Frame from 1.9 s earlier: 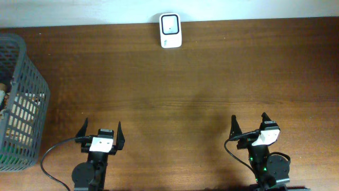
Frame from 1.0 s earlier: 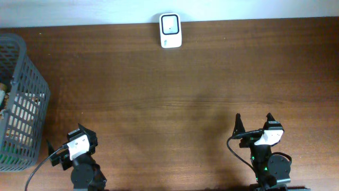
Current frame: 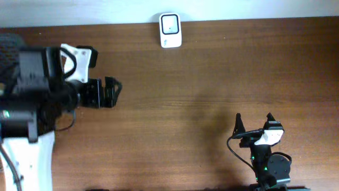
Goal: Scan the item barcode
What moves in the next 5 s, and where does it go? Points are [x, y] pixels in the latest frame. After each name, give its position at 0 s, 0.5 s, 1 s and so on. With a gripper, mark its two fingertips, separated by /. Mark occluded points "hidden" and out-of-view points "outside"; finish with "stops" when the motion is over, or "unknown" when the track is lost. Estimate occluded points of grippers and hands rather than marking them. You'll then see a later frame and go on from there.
green-lidded jar: hidden hidden [8, 157] hidden hidden hidden [176, 90] [190, 105] [189, 104] stops
robot's left gripper: [90, 85]/[121, 87] outside outside outside/[10, 141] [8, 164]/[18, 147] outside [162, 78]/[180, 79] [179, 99]/[203, 103] [42, 64]/[78, 48] outside [8, 159]/[22, 134]

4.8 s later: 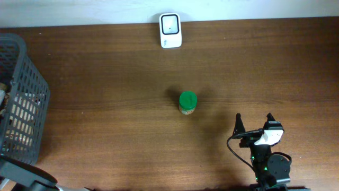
beige snack pouch: [20, 117] [20, 117] [55, 111] [112, 101] [154, 101] [157, 107] stops
white tube with tan cap: [2, 97] [2, 97] [2, 97] [2, 97] [2, 97] [2, 97] [2, 97] [9, 96] [47, 95] [85, 94] [119, 96]
robot's left gripper: outside/[10, 128] [14, 139]/[30, 117] [25, 130]/[26, 130] outside [152, 105]/[156, 104] outside/[13, 40] outside outside/[3, 110] outside outside [115, 104]/[116, 104]

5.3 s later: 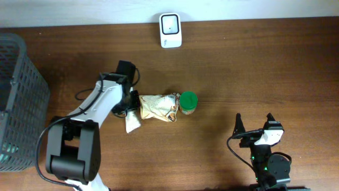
robot's left gripper: [126, 111]/[132, 109] [68, 67]/[99, 54] outside outside outside/[0, 121] [2, 129]/[2, 129] outside outside/[5, 112] outside [150, 96]/[150, 96] [200, 94]/[224, 100]

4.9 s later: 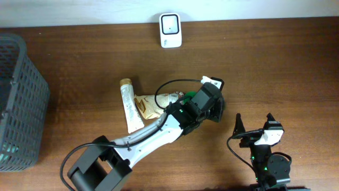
teal wipes pack: [6, 151] [6, 151] [6, 151] hidden hidden [105, 116] [120, 149] stops
robot's left gripper: [215, 101]/[224, 104] outside/[14, 73] outside/[6, 131] outside/[6, 148] outside [100, 118]/[111, 115] [96, 127]/[121, 119] [98, 124]/[122, 116] [89, 85]/[119, 89] stops
robot's right gripper: [239, 114]/[267, 114] [239, 114]/[267, 114] [239, 114]/[267, 114] [239, 114]/[266, 114] [239, 114]/[266, 114] [239, 114]/[266, 114] [239, 114]/[266, 114] [239, 114]/[266, 114] [237, 113]/[264, 110] [214, 101]/[237, 94] [220, 111]/[228, 115]

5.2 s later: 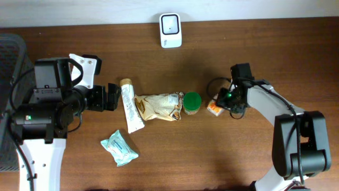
small orange packet: [217, 106] [216, 104] [217, 104] [200, 68] hidden hidden hidden [271, 102] stops
robot's right gripper: [216, 103]/[225, 107] [215, 102]/[226, 107] [219, 105]/[219, 105] [201, 71]/[201, 71] [173, 17]/[174, 17] [176, 15]/[176, 15] [178, 19]/[178, 18] [271, 82]/[271, 82] [226, 78]/[247, 79] [181, 101]/[200, 98] [180, 104]/[200, 102]

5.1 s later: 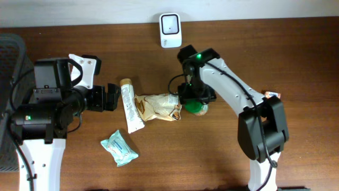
green-lidded jar: [196, 106] [195, 99] [194, 91] [195, 94] [195, 97] [192, 98] [183, 95] [177, 77] hidden hidden [173, 9]
robot's right gripper: [183, 104]/[203, 102] [191, 103]/[211, 101] [192, 93]/[202, 87] [192, 95]/[199, 88] [182, 98]/[202, 91] [182, 93]/[202, 91] [176, 93]/[190, 92] [189, 55]/[189, 64] [185, 63]/[191, 68] [163, 9]/[174, 2] [165, 19]/[169, 9]

